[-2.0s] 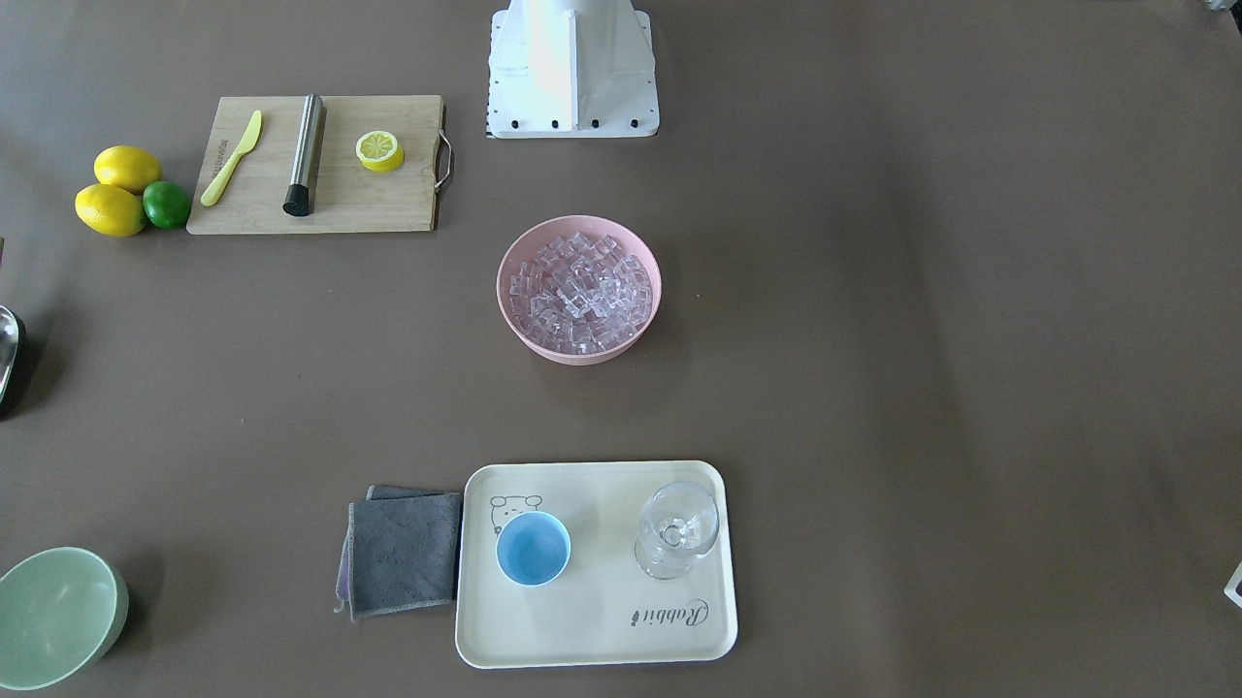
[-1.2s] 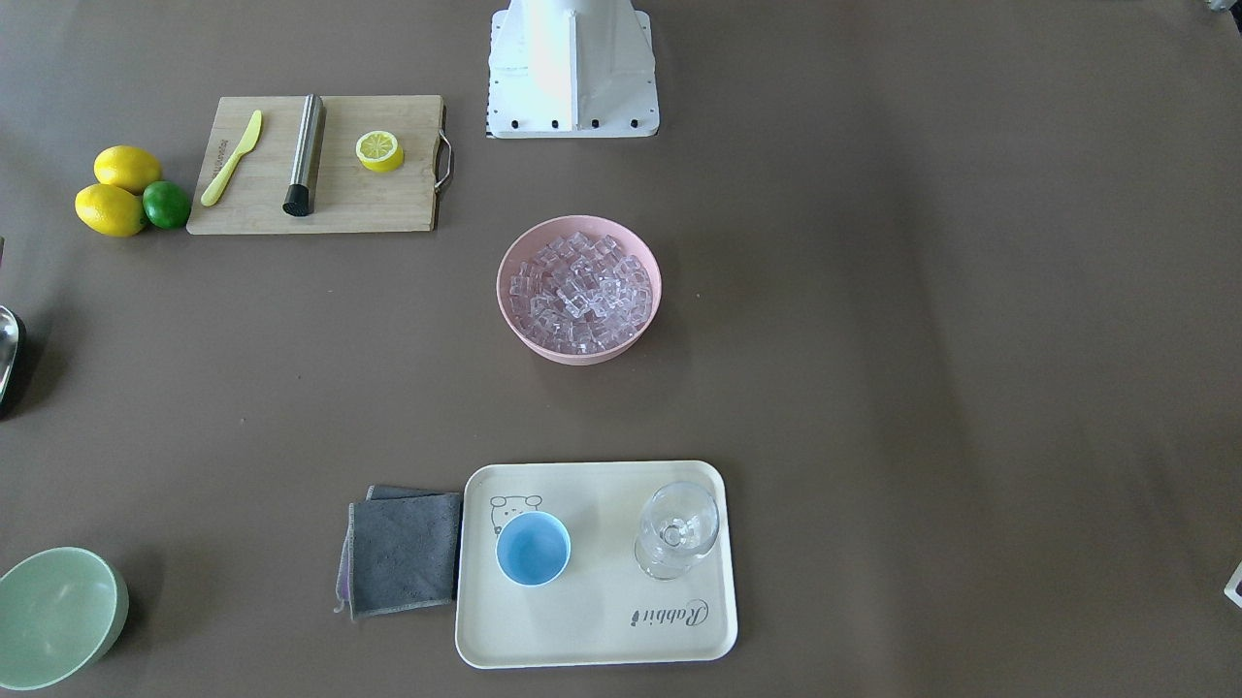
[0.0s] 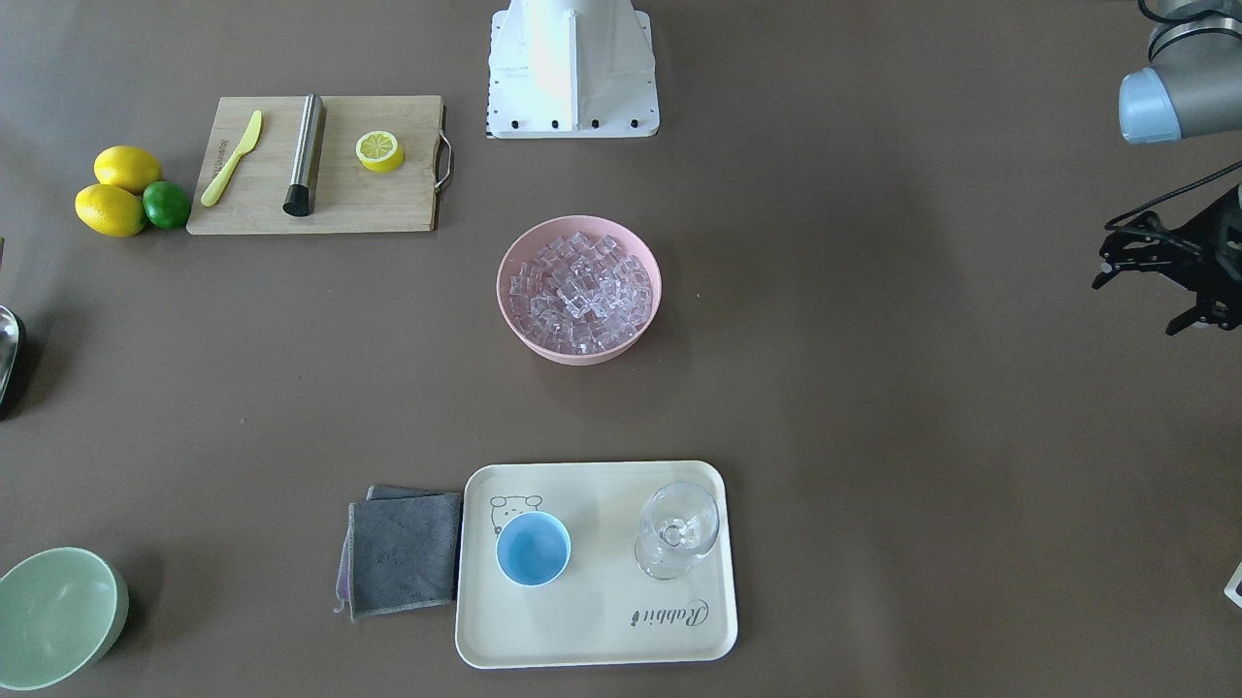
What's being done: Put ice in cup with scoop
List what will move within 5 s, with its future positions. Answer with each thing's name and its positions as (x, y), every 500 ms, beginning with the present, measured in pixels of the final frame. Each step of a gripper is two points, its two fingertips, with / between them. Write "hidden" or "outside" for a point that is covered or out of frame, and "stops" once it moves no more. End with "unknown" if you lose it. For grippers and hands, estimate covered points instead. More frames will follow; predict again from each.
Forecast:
metal ice scoop: (0, 339) (0, 339) (0, 339) (0, 339) (0, 339) (0, 339) (0, 339) (3, 339) (17, 337) (34, 337) (81, 321)
robot's left gripper: (1074, 333)/(1019, 282) (936, 327)/(901, 270) (916, 330)/(884, 272) (879, 328)/(850, 269) (812, 326)/(792, 266) (737, 312)/(726, 255) (697, 306)/(691, 252) (682, 321)/(677, 263) (682, 338)/(679, 279) stops
robot's right gripper: outside outside outside (6, 262)/outside (28, 262)/outside (30, 264)/outside (22, 267)/outside (20, 263)/(4, 265) (39, 246)/(22, 250) (22, 255)/(3, 262) (19, 245)/outside

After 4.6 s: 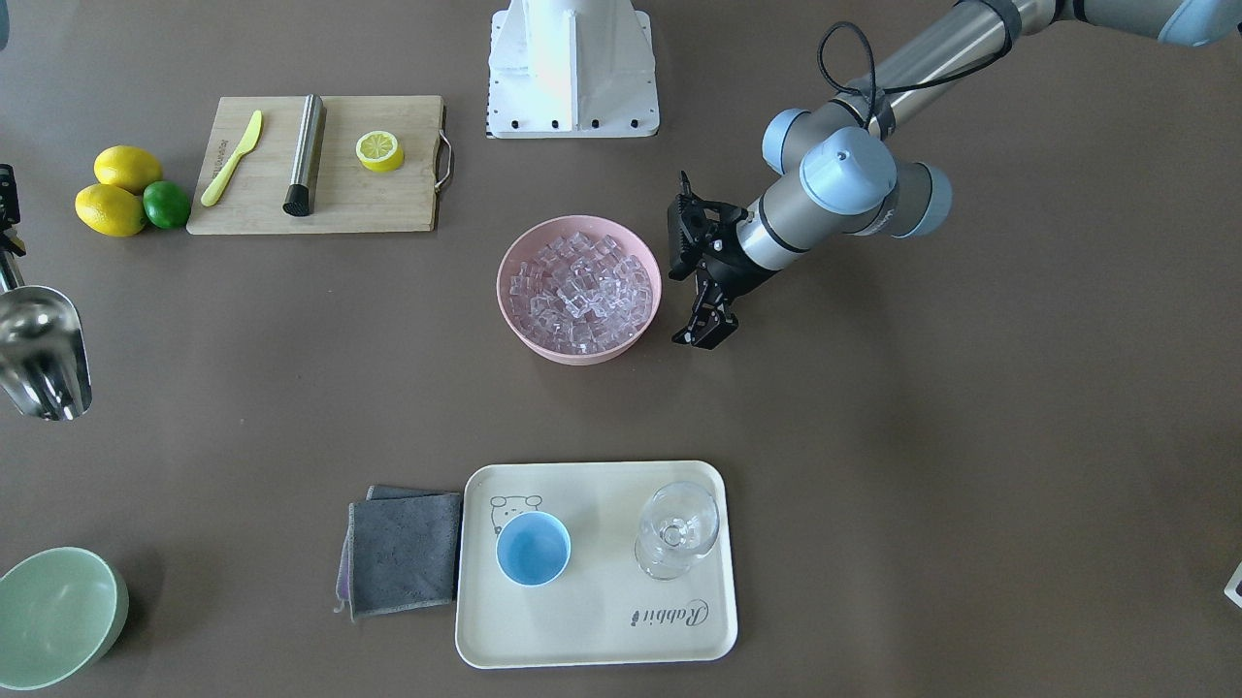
metal ice scoop: (37, 337) (89, 317) (141, 297) (227, 267) (329, 239) (403, 247) (430, 243) (460, 249) (488, 259) (512, 270) (529, 279)
robot's right gripper: (19, 253)/outside (20, 240)/(1, 251) (45, 239)/(29, 253) (137, 212)/(126, 227) (255, 189)/(247, 204) (305, 199)/(297, 214) (336, 180)/(329, 195) (376, 189)/(371, 204) (391, 204)/(386, 219) (428, 219)/(423, 234) (450, 229)/(446, 244)

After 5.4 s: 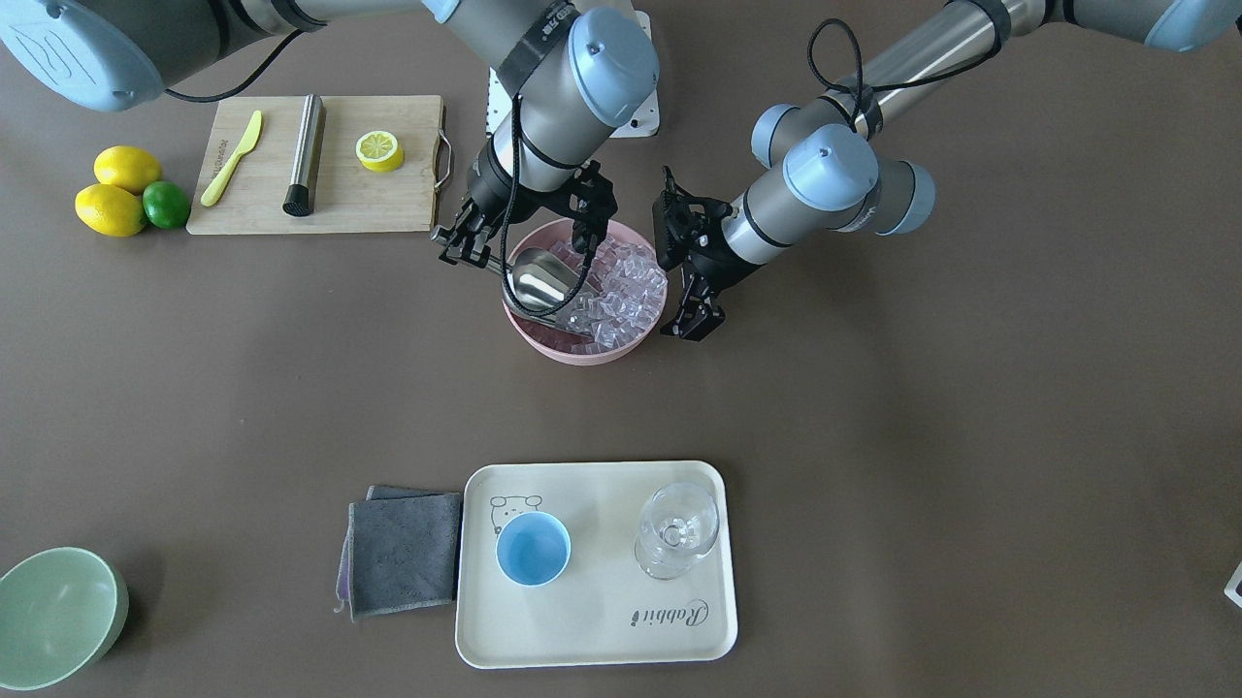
metal ice scoop: (540, 283) (539, 287) (538, 292) (537, 294) (535, 292) (533, 290) (532, 286) (531, 280) (517, 290) (489, 319) (461, 348)
small heap of clear ice cubes: (592, 304) (595, 305) (598, 306) (598, 305) (594, 303) (590, 300) (584, 299) (577, 296) (559, 307) (526, 338) (493, 369)
robot's right gripper: (454, 246)/(451, 260) (453, 254)/(450, 268) (448, 271)/(446, 284) (453, 278)/(451, 291) (451, 277)/(448, 290) (449, 277)/(445, 290) (445, 272)/(441, 286) (443, 263)/(439, 277) (433, 258)/(428, 272) (427, 256)/(421, 270) (386, 288)/(377, 303)

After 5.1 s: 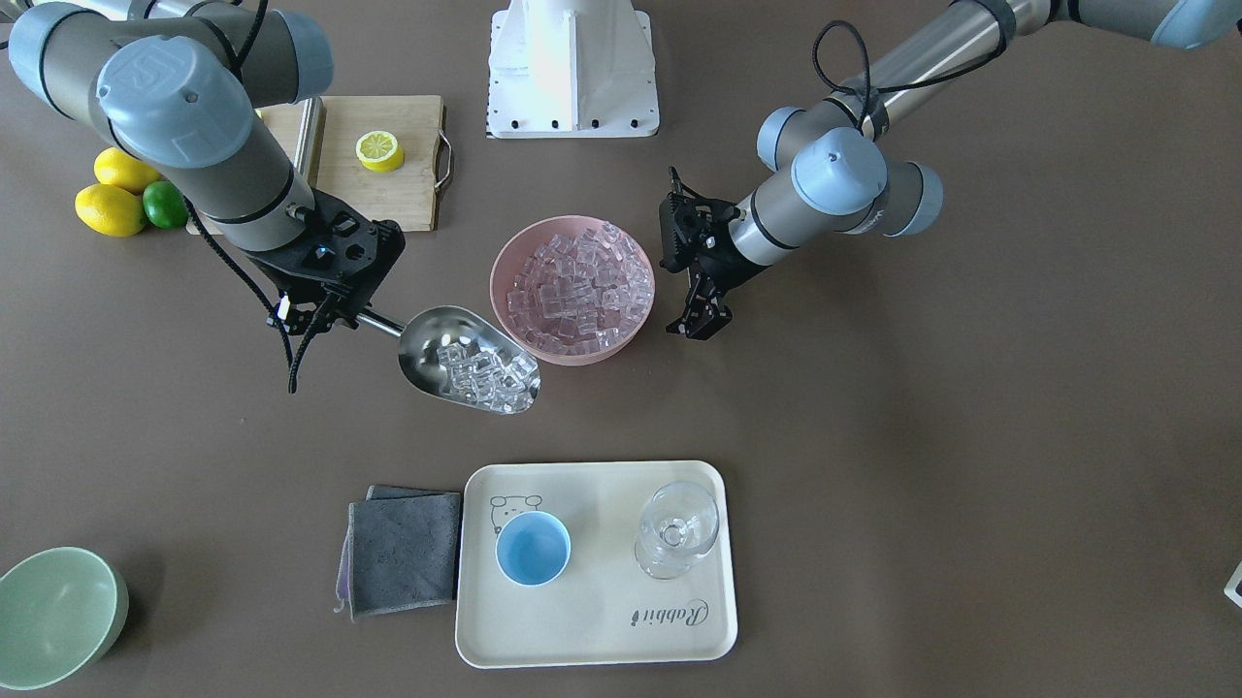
metal ice scoop: (454, 355) (423, 435) (397, 507) (406, 518) (417, 523) (434, 512) (450, 501) (440, 487) (405, 471) (353, 451) (156, 405)
light blue cup: (534, 549) (551, 547) (566, 546) (561, 556) stops
small heap of clear ice cubes: (485, 376) (455, 456) (430, 528) (437, 537) (448, 542) (473, 540) (499, 538) (520, 543) (539, 554) (555, 564) (555, 564)
robot's left gripper: (675, 329)/(669, 269) (676, 329)/(670, 270) (708, 334)/(701, 274) (766, 317)/(754, 254) (833, 308)/(809, 244) (917, 301)/(866, 251) (1095, 299)/(1024, 269) outside/(1186, 252) outside outside outside
robot's right gripper: (371, 305)/(362, 320) (312, 380)/(300, 395) (310, 433)/(296, 449) (313, 447)/(299, 463) (322, 444)/(307, 461) (357, 427)/(343, 444) (360, 419)/(347, 436) (350, 421)/(337, 438) (341, 413)/(328, 431) (264, 372)/(248, 388) (144, 303)/(122, 311)

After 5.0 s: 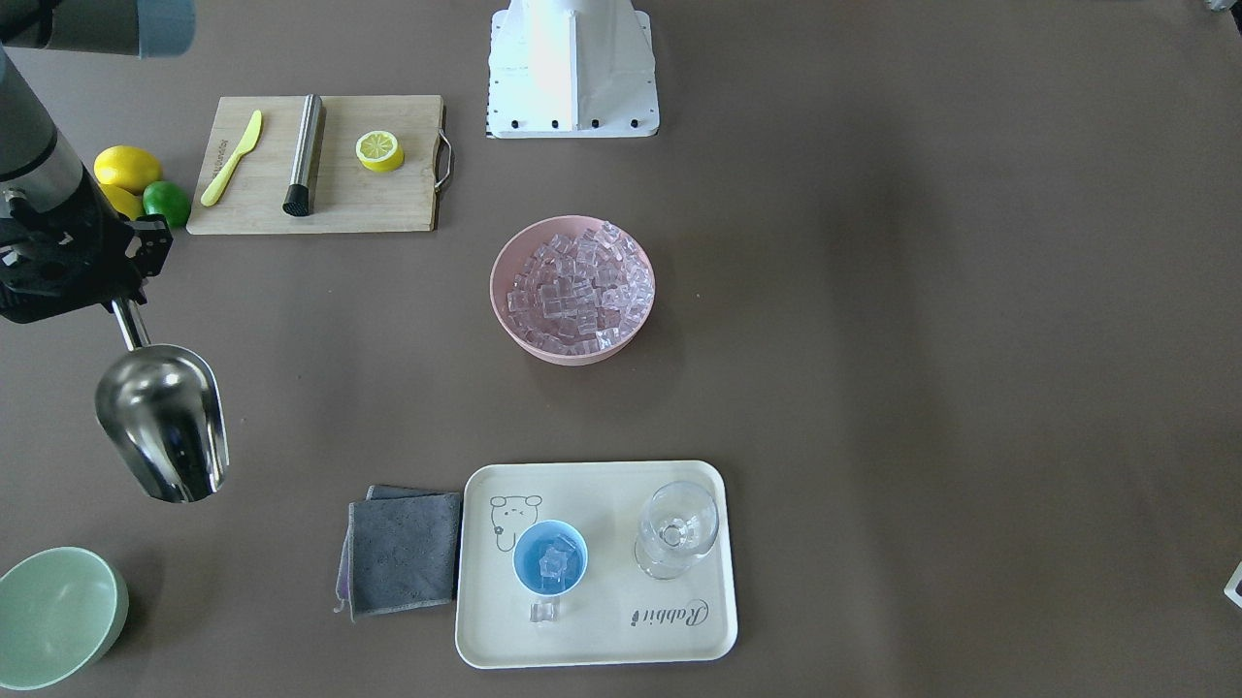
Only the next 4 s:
metal ice scoop: (159, 405) (76, 386) (2, 369) (0, 372) stops
robot's right gripper: (147, 306)/(125, 313) (69, 287)/(49, 288) (26, 299)/(7, 298) (31, 300)/(14, 300) (34, 298)/(18, 298) (37, 299)/(15, 299) (21, 289)/outside outside outside

